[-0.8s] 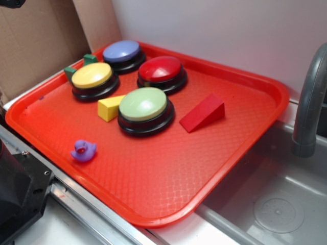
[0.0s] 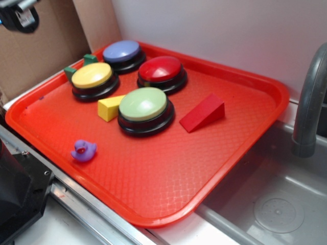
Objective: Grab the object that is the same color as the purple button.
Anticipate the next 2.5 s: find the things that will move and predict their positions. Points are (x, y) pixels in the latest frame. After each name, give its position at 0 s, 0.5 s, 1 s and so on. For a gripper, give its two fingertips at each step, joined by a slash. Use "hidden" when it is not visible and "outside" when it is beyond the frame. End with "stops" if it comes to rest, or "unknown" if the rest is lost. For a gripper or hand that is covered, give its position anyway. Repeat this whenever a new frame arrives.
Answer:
purple rubber duck: (84, 151) (84, 151) (84, 151) (84, 151) (81, 149) (75, 135)
black robot gripper: (0, 27)/(27, 32) (20, 64)/(56, 71) (46, 110)/(82, 120) (62, 141)/(98, 151) (69, 153)/(97, 162) (63, 137)/(90, 148)

